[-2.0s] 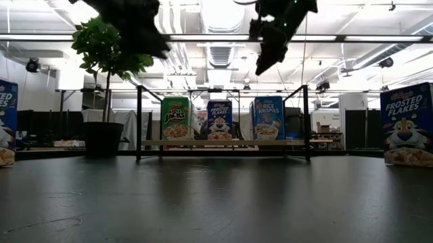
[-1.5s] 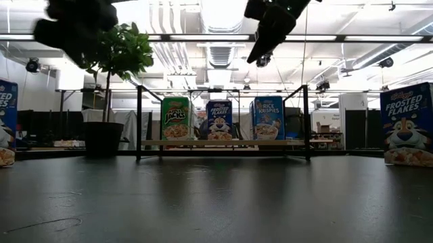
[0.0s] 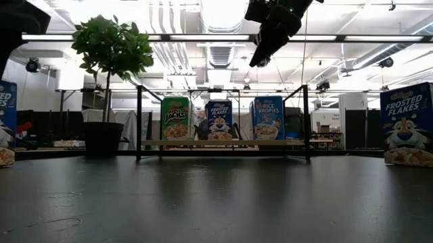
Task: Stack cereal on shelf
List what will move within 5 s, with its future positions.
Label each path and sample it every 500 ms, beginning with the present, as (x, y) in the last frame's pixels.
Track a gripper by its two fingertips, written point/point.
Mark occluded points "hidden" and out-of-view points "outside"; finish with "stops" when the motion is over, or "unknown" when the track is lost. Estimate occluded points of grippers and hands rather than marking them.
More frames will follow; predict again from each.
blue Frosted Flakes cereal box: (5, 124) (8, 123) (89, 86) (155, 90) (212, 107) (223, 112) (221, 114) stops
robot's left gripper: outside outside (76, 61)/(82, 59) (188, 46)/(188, 43) (221, 86)/(221, 87) (222, 95)/(222, 95) (222, 96)/(222, 97) (222, 95)/(221, 96) (213, 66)/(212, 65) (200, 57)/(200, 56) (194, 54)/(195, 54)
robot's right gripper: (251, 66)/(251, 66) (255, 72)/(255, 72) (257, 71)/(256, 71) (260, 65)/(260, 65) (259, 63)/(259, 63) (259, 63)/(259, 63) (258, 63)/(258, 63) (258, 63)/(258, 63) (238, 66)/(238, 66) (226, 73)/(226, 73) (215, 93)/(216, 93)

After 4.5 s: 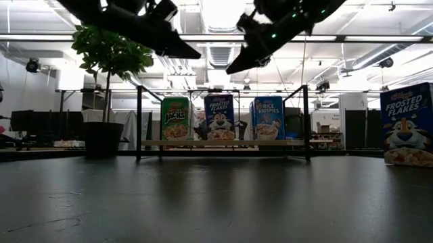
robot's left gripper: (200, 57)/(200, 56) (194, 54)/(195, 54) (190, 58)/(193, 58) (189, 59)/(192, 60) (189, 60)/(192, 60) stops
robot's right gripper: (226, 73)/(226, 73) (215, 93)/(216, 93) (216, 93)/(216, 93) (217, 84)/(217, 84) (219, 117)/(219, 117) (219, 121)/(219, 121) (220, 125)/(220, 125) (222, 127)/(222, 127) (222, 126)/(222, 126) (220, 124)/(220, 124) (221, 107)/(221, 107)

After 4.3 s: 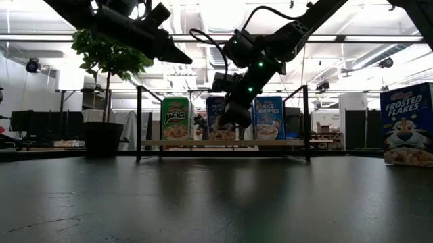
robot's left gripper: (189, 61)/(191, 62) (189, 61)/(191, 62) (183, 72)/(186, 70) (131, 64)/(138, 55) (6, 27)/(25, 17) outside outside outside outside (22, 66)/(30, 64) (61, 64)/(69, 61)
robot's right gripper: (220, 124)/(220, 124) (220, 122)/(220, 121) (224, 78)/(224, 78) (235, 58)/(235, 58) (235, 48)/(235, 48) (235, 51)/(236, 50) (236, 51)/(236, 51) (236, 52)/(236, 52) (236, 53)/(236, 53) (236, 56)/(236, 56) (237, 57)/(237, 57)

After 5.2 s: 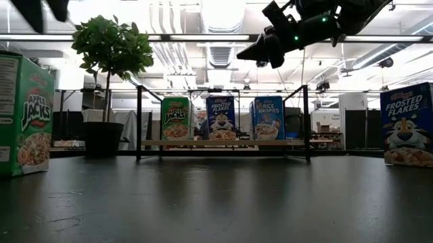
green Apple Jacks cereal box: (22, 115) (22, 115) (22, 115) (24, 115) (35, 110) (96, 101) (156, 96) (173, 98) (173, 105) (173, 111) (173, 115)
robot's left gripper: (46, 35)/(64, 26) outside/(8, 52) outside/(38, 62) outside/(37, 72) (9, 78)/(33, 75) (98, 68)/(107, 65) (161, 67)/(162, 67) (170, 86)/(169, 84) (170, 91)/(169, 89) (172, 91)/(170, 90) (172, 96)/(171, 95)

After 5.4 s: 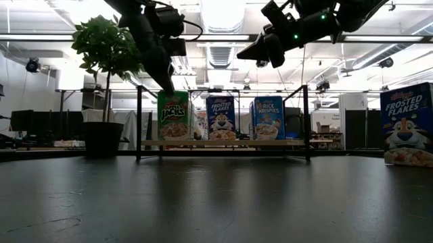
robot's left gripper: (173, 96)/(171, 94) (182, 78)/(180, 76) (167, 84)/(167, 84) (164, 94)/(164, 94) (164, 101)/(164, 101) (163, 99)/(163, 99) (161, 100)/(161, 100) (178, 79)/(178, 79) (185, 45)/(185, 45) (178, 21)/(178, 21) (178, 21)/(178, 21)
robot's right gripper: (237, 57)/(237, 57) (237, 57)/(237, 57) (238, 57)/(238, 57) (238, 57)/(238, 57) (238, 57)/(238, 57) (238, 57)/(238, 57) (238, 57)/(238, 57) (240, 64)/(240, 64) (244, 41)/(244, 41) (317, 56)/(317, 56) (372, 66)/(378, 68)

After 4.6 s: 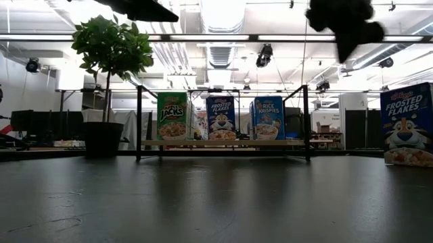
blue Frosted Flakes cereal box: (409, 125) (408, 125) (408, 125) (406, 125) (409, 125) (377, 116) (325, 102) (274, 96) (232, 103) (230, 113) (229, 116)
robot's left gripper: (178, 21)/(178, 20) (177, 23)/(177, 23) (178, 24)/(178, 24) (178, 24)/(178, 24) (178, 24)/(178, 24) (178, 24)/(178, 24) (178, 26)/(178, 26) (177, 30)/(177, 30) (176, 33)/(176, 33) stops
robot's right gripper: (340, 61)/(340, 61) (380, 65)/(391, 68) (420, 89)/outside (404, 84)/(422, 84) (410, 90)/(427, 89) (415, 96)/(425, 95) (356, 75)/(363, 79) (276, 70)/(279, 74) (240, 87)/(239, 87) (236, 98)/(233, 98) (235, 100)/(231, 99)

